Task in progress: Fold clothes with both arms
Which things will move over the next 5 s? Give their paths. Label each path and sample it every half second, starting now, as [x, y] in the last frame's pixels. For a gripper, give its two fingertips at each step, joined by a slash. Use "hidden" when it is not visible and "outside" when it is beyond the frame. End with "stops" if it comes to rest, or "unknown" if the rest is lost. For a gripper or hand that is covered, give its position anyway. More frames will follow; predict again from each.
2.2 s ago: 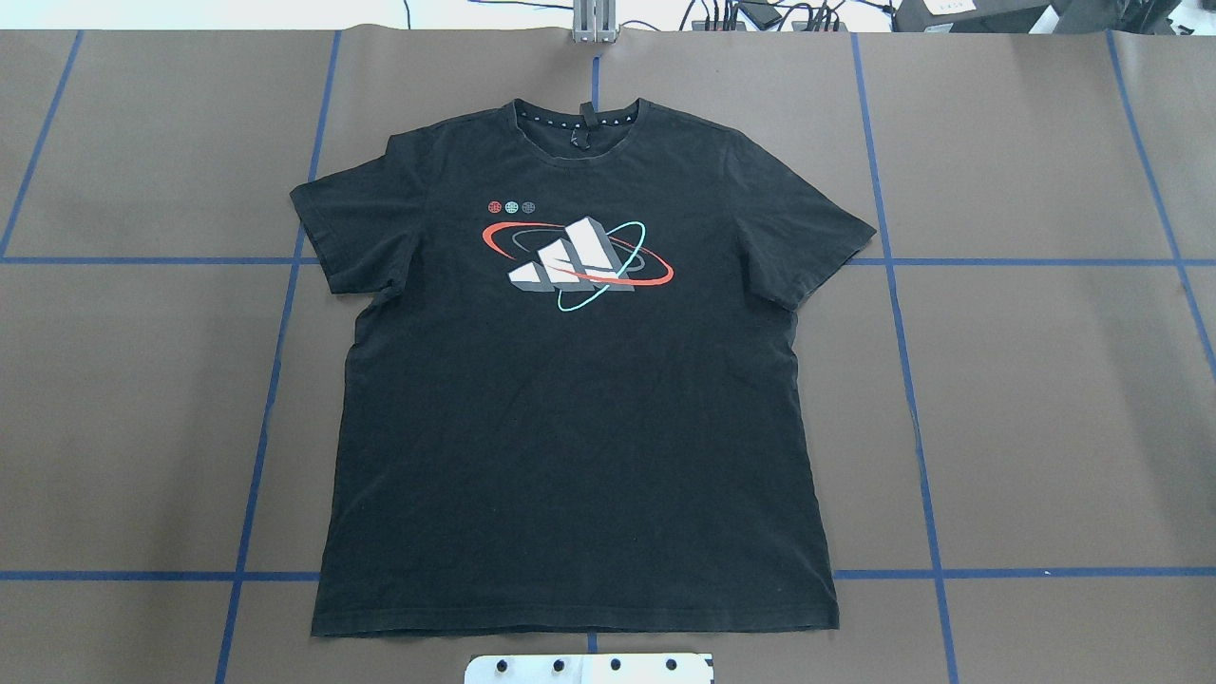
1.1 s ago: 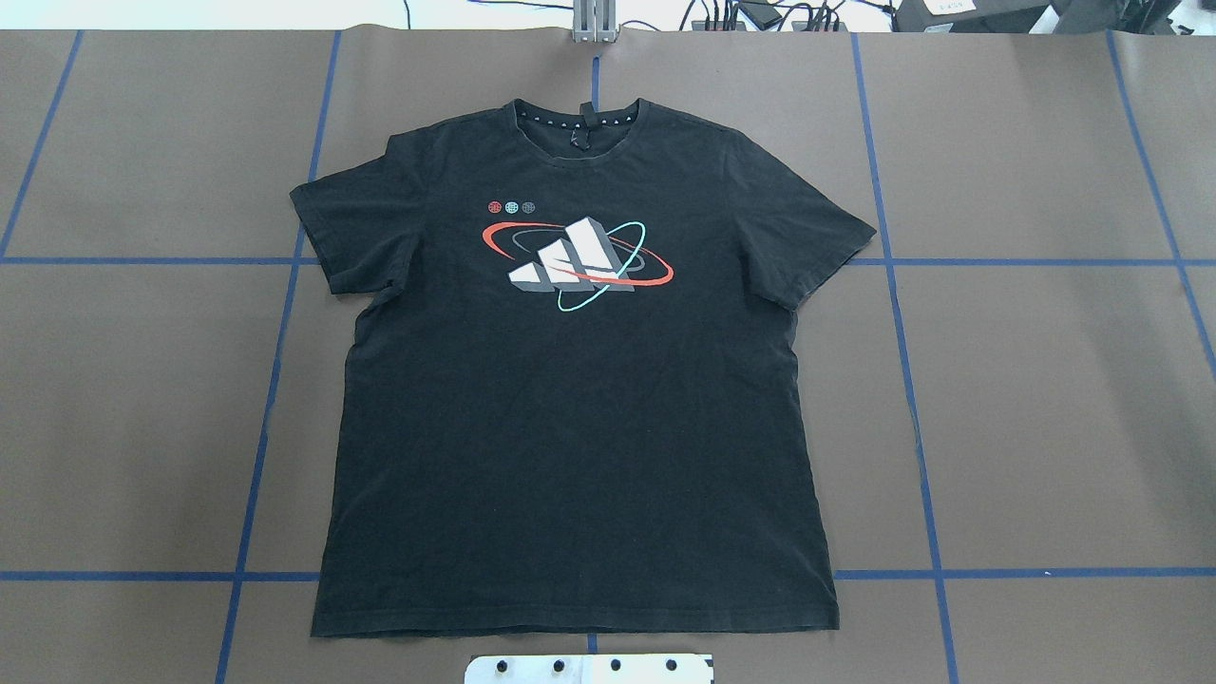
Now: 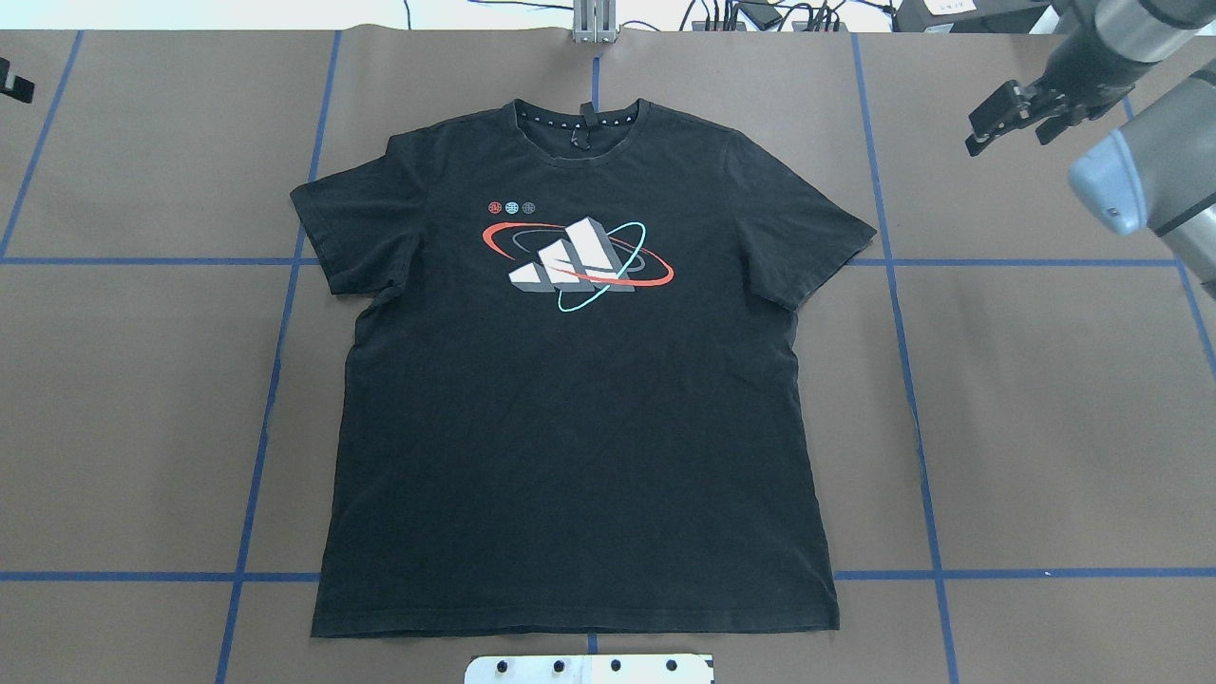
robot's left gripper: outside/[24, 94] [34, 100]/[97, 100] [46, 103]/[108, 101] stops
robot's right gripper: [969, 151]/[1034, 141] [882, 174]/[938, 170] [842, 215]/[896, 207] [832, 234]/[881, 226] [840, 240]/[875, 236] [853, 240]/[867, 238] [868, 225]/[869, 225] [848, 203]/[848, 203] [763, 211]/[764, 211] [674, 171]/[675, 170] [671, 162]/[672, 162]

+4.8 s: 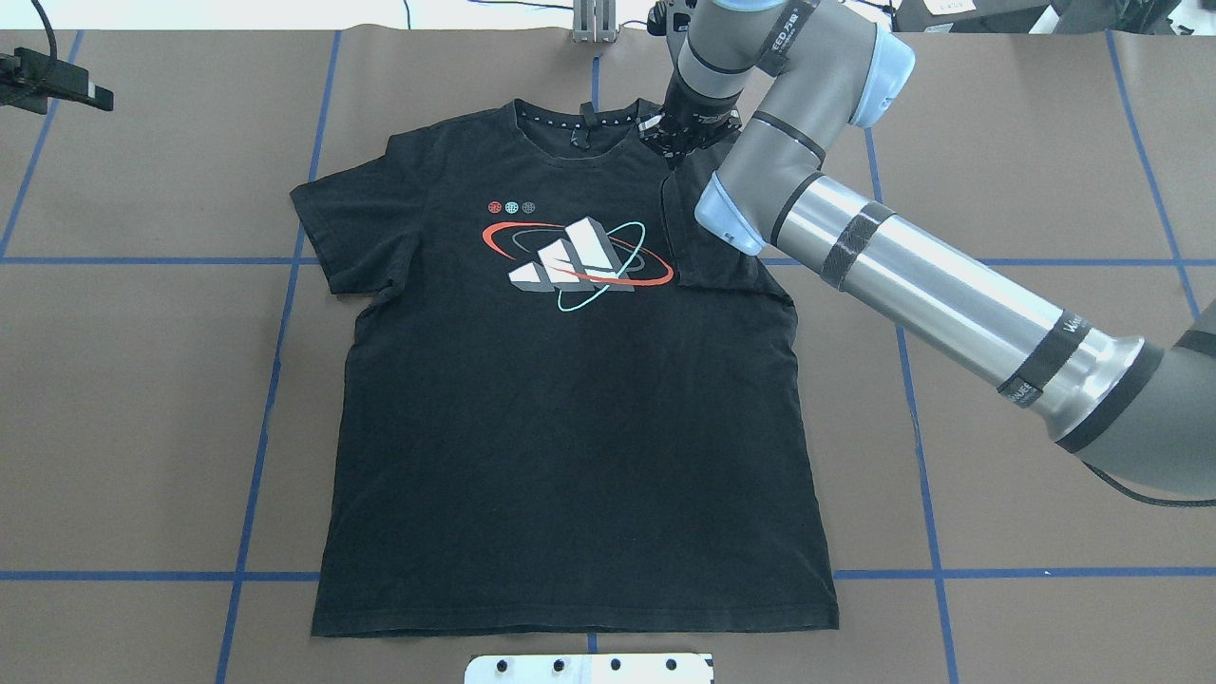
robot's left gripper: [45, 105]/[107, 103] [49, 102]/[111, 100] [121, 117]/[180, 111] [241, 150]/[296, 142] [273, 165]/[328, 159] [275, 177]/[325, 171] [283, 183]/[329, 179] [289, 191]/[332, 187] stops
robot's right gripper: [672, 163]/[673, 163] [654, 157]/[665, 155] [602, 129]/[660, 136] [612, 106]/[679, 120] stops

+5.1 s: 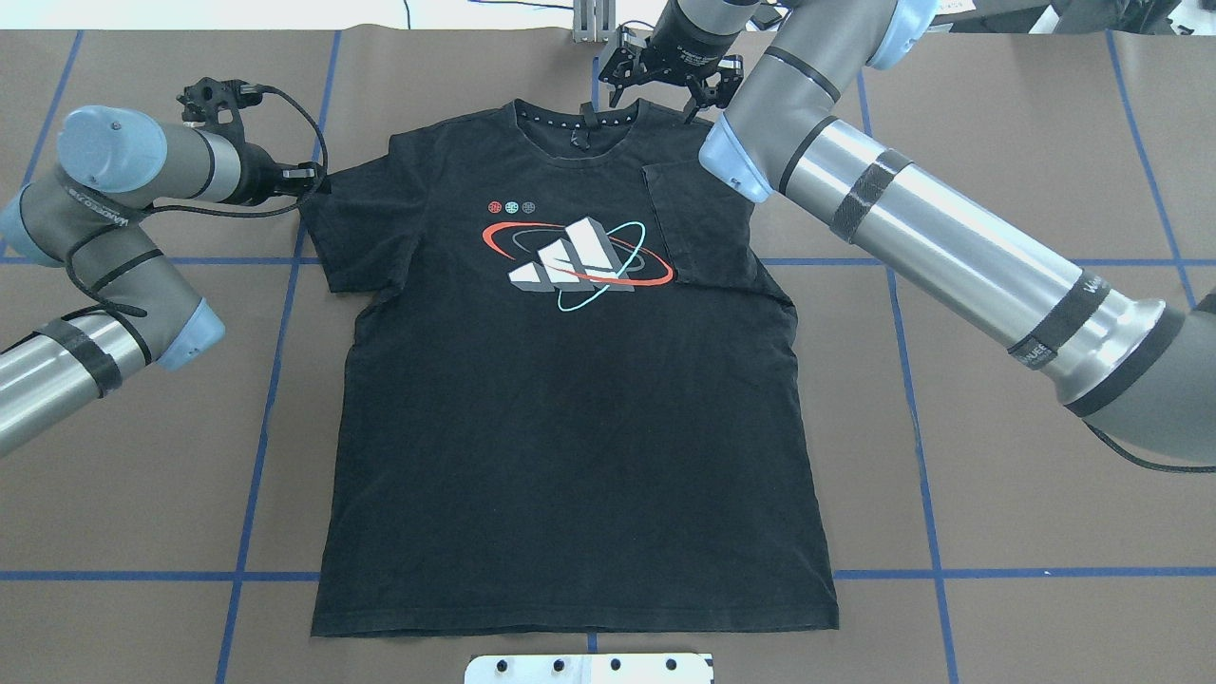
robot's left gripper: [299, 190]/[327, 188] [313, 188]/[314, 188] [310, 175]/[310, 175] [323, 162]/[323, 162] [393, 181]/[393, 181] [488, 194]/[489, 194] [517, 168]/[517, 168] [525, 160]/[525, 160] [520, 160]/[541, 149] [480, 178]/[536, 147] [363, 236]/[421, 209]
robot's right gripper: [615, 104]/[682, 119] [615, 104]/[682, 119] [613, 105]/[680, 120] [615, 106]/[682, 122] [646, 111]/[711, 126] [666, 113]/[731, 128] [677, 106]/[742, 123] [680, 106]/[745, 123] [681, 110]/[745, 126] [697, 126]/[761, 145] [766, 199]/[835, 220]

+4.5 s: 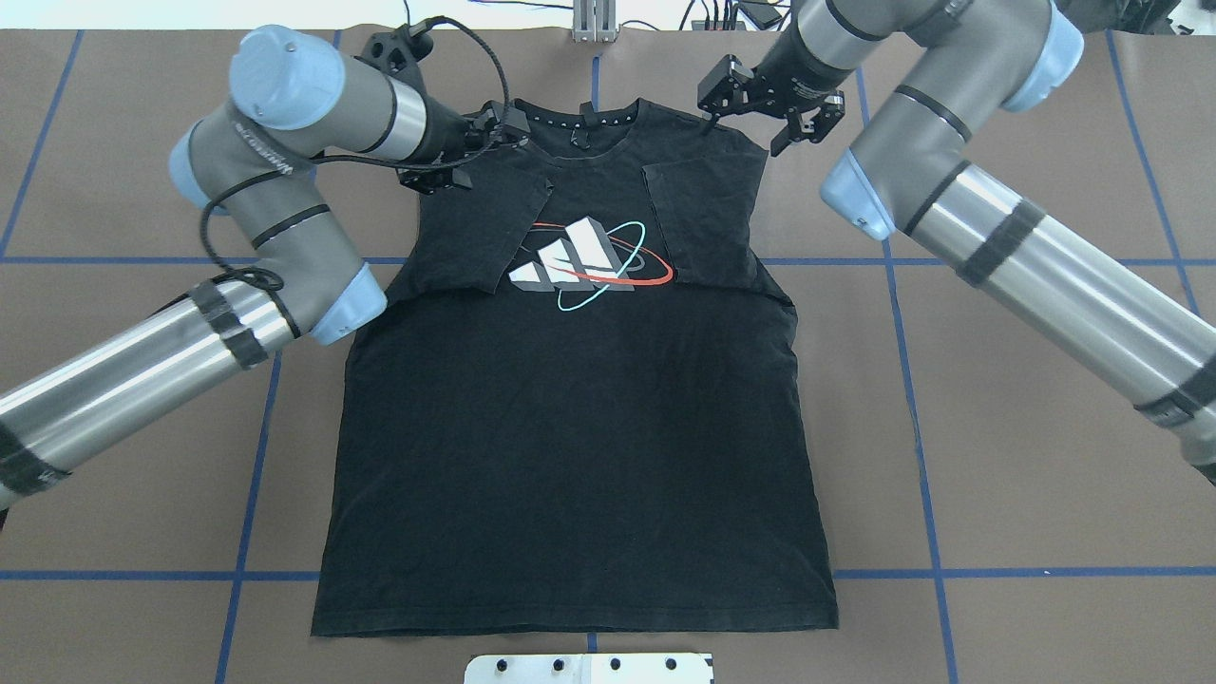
robot's left gripper: [472, 181]/[528, 151] [352, 242]/[410, 215] [235, 303]/[296, 284] [208, 314]/[269, 295] stops
robot's right gripper: [704, 131]/[768, 150] [771, 208]/[841, 229] [791, 352]/[863, 366] [775, 505]/[849, 506] [802, 574]/[877, 569] [799, 599]/[867, 592] [801, 621]/[857, 614] [808, 622]/[858, 616] [812, 615]/[854, 610] [812, 615]/[851, 610] [826, 614]/[828, 613]

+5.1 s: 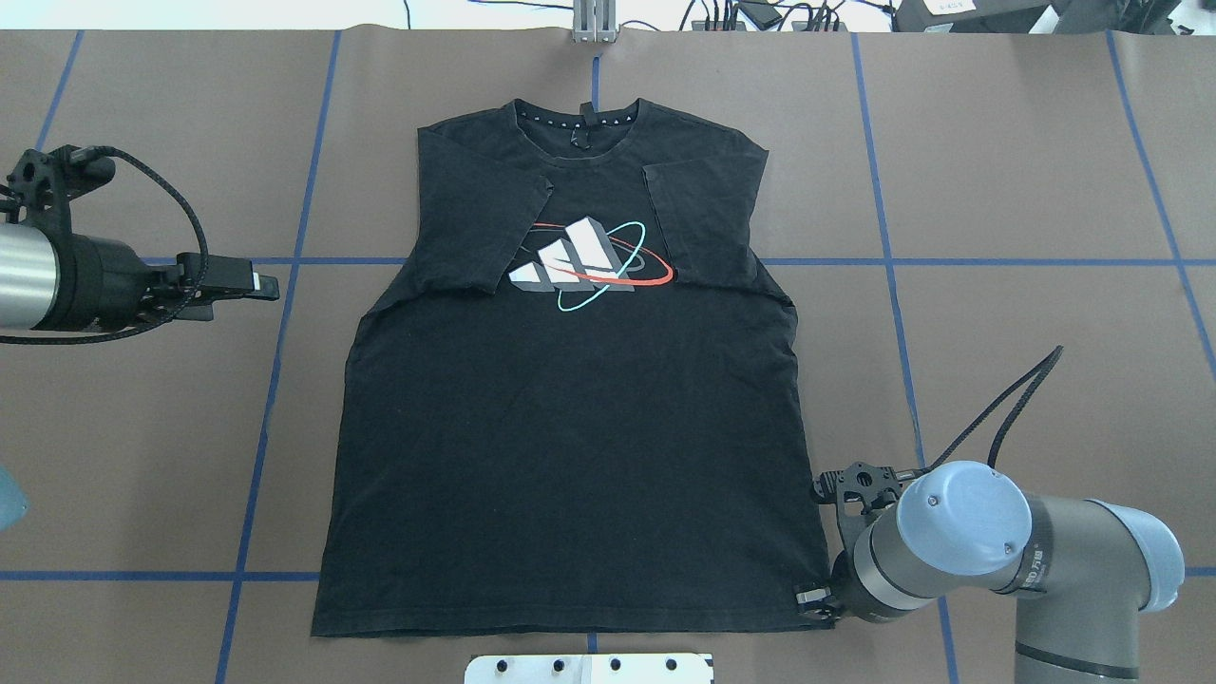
robot's left gripper: [214, 309]/[275, 291] [204, 319]/[265, 300] [193, 412]/[251, 391] [270, 550]/[327, 520] [293, 615]/[351, 583] [288, 624]/[348, 593] [300, 628]/[354, 600] [308, 635]/[363, 607] stops
robot's right gripper: [826, 613]/[827, 613] [821, 600]/[823, 600] [814, 582]/[816, 582] [810, 580]/[811, 580] [809, 574]/[810, 574] stops

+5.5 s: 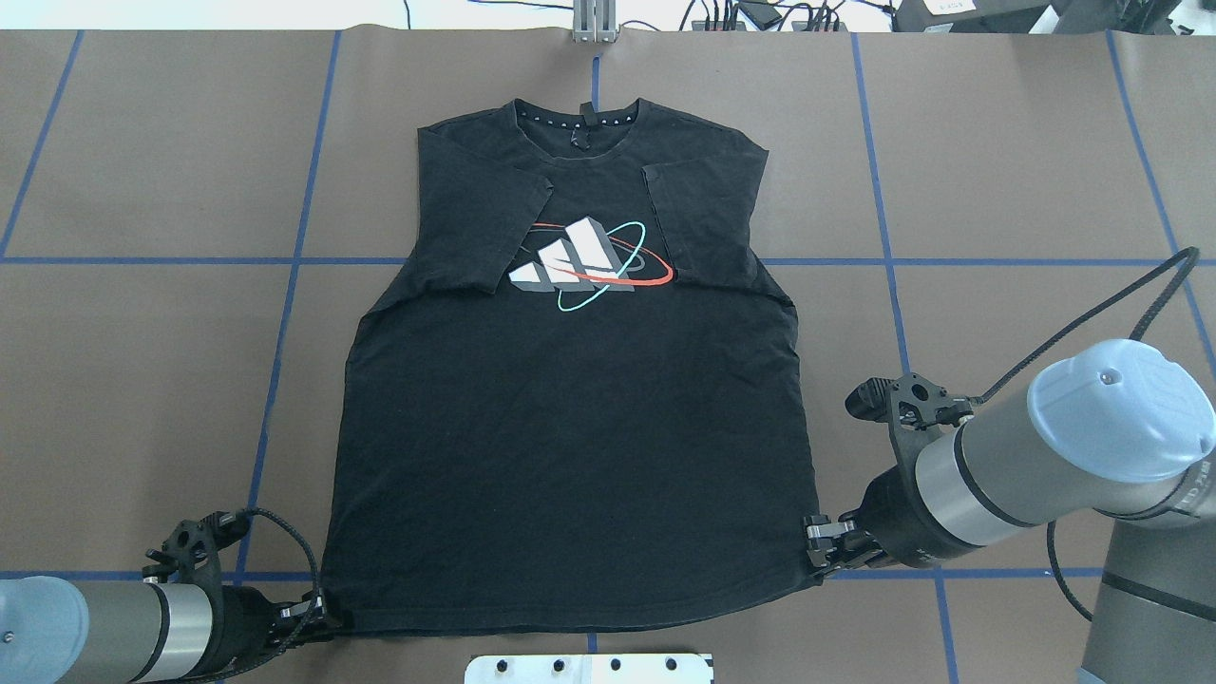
black printed T-shirt: [576, 376] [576, 376] [586, 399] [598, 423] [603, 425] [602, 396] [600, 342] [598, 300] [597, 291] stops
robot's left gripper: [327, 631]/[354, 618] [340, 624]/[342, 623] [331, 632]/[333, 632] [320, 654]/[322, 653] [329, 673]/[331, 672] [326, 550]/[327, 549] [321, 376]/[322, 374] [353, 294]/[355, 293] [372, 272]/[373, 271] [362, 260]/[364, 259] [361, 245]/[363, 243]
robot's right gripper: [811, 566]/[813, 566] [811, 566]/[813, 566] [835, 596]/[836, 597] [894, 656]/[896, 656] [903, 634]/[905, 634] [896, 509]/[898, 509] [874, 359]/[876, 360] [828, 230]/[830, 231] [807, 190]/[808, 191] [823, 189]/[824, 190] [839, 181]/[841, 182]

